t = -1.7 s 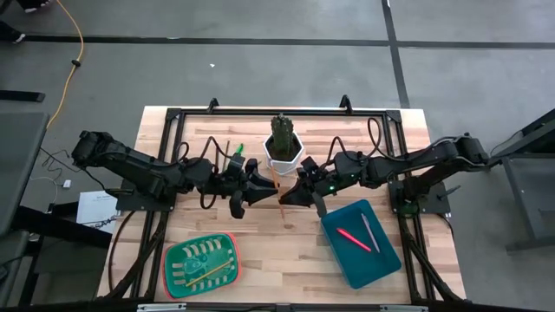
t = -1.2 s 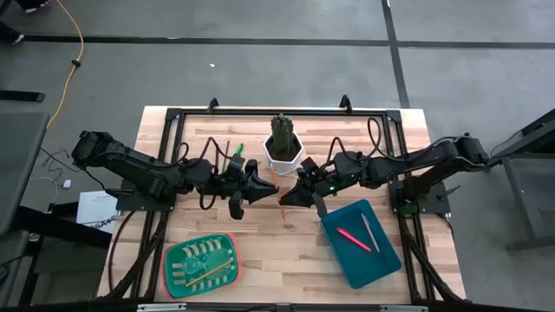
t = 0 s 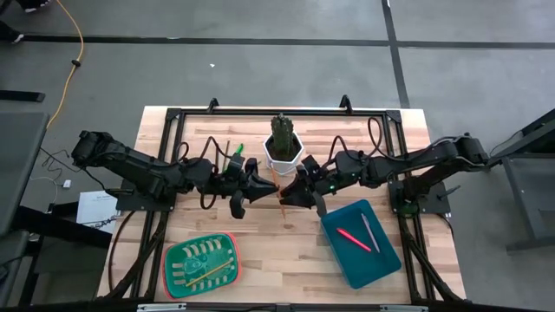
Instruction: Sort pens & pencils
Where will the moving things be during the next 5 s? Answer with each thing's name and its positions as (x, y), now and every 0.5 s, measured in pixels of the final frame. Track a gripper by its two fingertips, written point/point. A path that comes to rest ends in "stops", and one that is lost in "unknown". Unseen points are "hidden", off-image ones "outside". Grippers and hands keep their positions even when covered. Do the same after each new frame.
orange pencil: (278, 193) (274, 197) (242, 214) (214, 235) (209, 244) (208, 251) (206, 259) (198, 263) stops
robot's left gripper: (279, 188)/(279, 188) (276, 195)/(276, 195) (246, 211)/(246, 211) (213, 237)/(212, 238) (202, 256)/(202, 257) (199, 256)/(198, 260) (200, 253)/(200, 258) (220, 231)/(220, 236) (226, 188)/(227, 193) (234, 175)/(235, 179) (236, 174)/(238, 178)
robot's right gripper: (279, 202)/(277, 197) (279, 198)/(277, 193) (291, 182)/(289, 177) (298, 171)/(296, 165) (298, 170)/(296, 164) (298, 171)/(297, 166) stops

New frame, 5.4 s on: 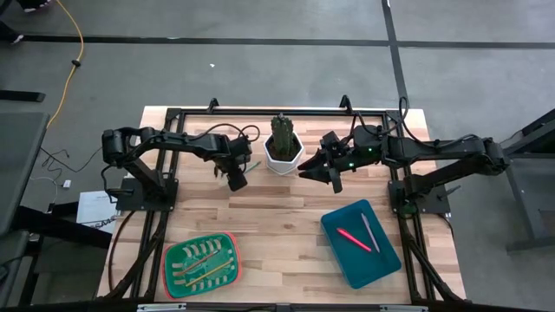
mint green pencil: (241, 174) (242, 180) (243, 186) (243, 194) (243, 198) stops
robot's left gripper: (237, 171)/(238, 175) (236, 172)/(238, 175) (234, 174)/(236, 178) (239, 179)/(240, 183) (239, 192)/(239, 197) (238, 198)/(238, 202) (238, 196)/(238, 201) (234, 199)/(234, 204) stops

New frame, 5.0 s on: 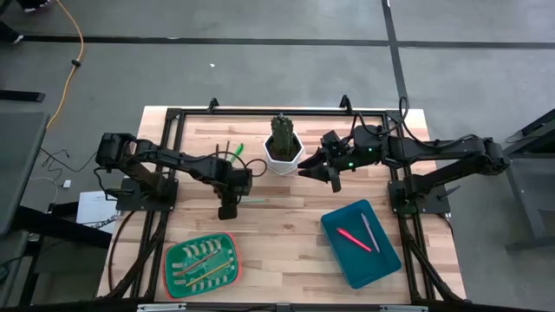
mint green pencil: (245, 202) (245, 195) (230, 213) (218, 229) (219, 238) (220, 248) (223, 252) stops
robot's left gripper: (234, 203)/(234, 203) (235, 196)/(235, 196) (219, 202)/(219, 203) (198, 235)/(198, 236) (187, 259)/(187, 260) (186, 256)/(187, 262) (200, 222)/(203, 230) (214, 172)/(215, 175) (219, 150)/(220, 152) (227, 148)/(229, 149) (223, 149)/(225, 150)
robot's right gripper: (298, 173)/(298, 167) (299, 174)/(298, 168) (299, 174)/(298, 168) (299, 174)/(298, 169) (299, 175)/(298, 169) (299, 175)/(298, 169) (299, 175)/(298, 169) (299, 175)/(298, 169) (299, 174)/(298, 168) (298, 165)/(298, 159) (300, 156)/(301, 151)

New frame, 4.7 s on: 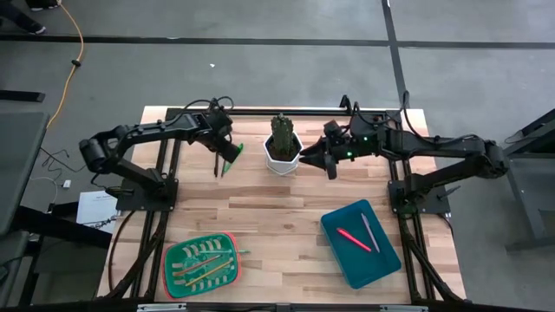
robot's left gripper: (226, 149)/(228, 151) (220, 151)/(222, 152) (224, 164)/(226, 164) (222, 163)/(224, 164) (223, 162)/(225, 163) (224, 160)/(226, 160) (226, 159)/(228, 160) (224, 159)/(229, 161) (223, 157)/(227, 159) (223, 156)/(226, 157) (224, 161)/(227, 162)

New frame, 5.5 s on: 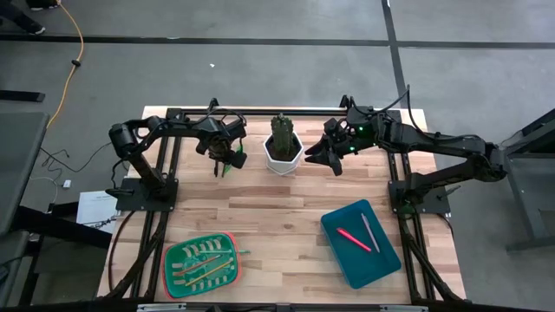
dark brown pencil: (225, 159) (225, 159) (227, 159) (230, 155) (234, 147) (232, 140) (225, 139) (212, 175) (198, 211) (184, 247) (186, 258)
robot's left gripper: (223, 161)/(226, 162) (223, 163)/(227, 164) (226, 162)/(227, 162) (229, 158)/(229, 158) (231, 149)/(231, 150) (230, 141)/(230, 142) (219, 145)/(219, 146) (200, 176)/(200, 177) (196, 220)/(196, 221) (179, 250)/(179, 251) (181, 261)/(181, 262)
robot's right gripper: (305, 160)/(305, 154) (305, 160)/(305, 155) (305, 159)/(305, 154) (305, 159)/(305, 154) (305, 160)/(305, 154) (305, 160)/(305, 154) (302, 155)/(302, 150) (298, 150)/(297, 145) (297, 154)/(296, 150) stops

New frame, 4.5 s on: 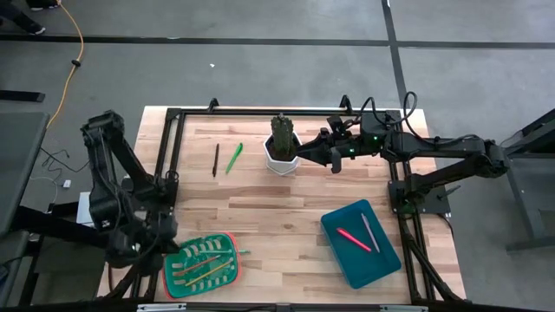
dark brown pencil: (184, 247) (186, 258) (199, 263) (204, 265) (208, 269) stops
robot's left gripper: (179, 250)/(179, 251) (181, 261)/(181, 262) (190, 257)/(190, 258) (192, 262)/(192, 266) (209, 241)/(210, 248) (227, 195)/(230, 200) (216, 166)/(220, 169) (216, 165)/(221, 168) (211, 158)/(216, 160) stops
robot's right gripper: (297, 154)/(296, 150) (297, 154)/(296, 150) (297, 155)/(296, 150) (297, 155)/(296, 151) (297, 155)/(296, 151) (298, 159)/(296, 154) (314, 159)/(313, 152) (324, 161)/(323, 154) stops

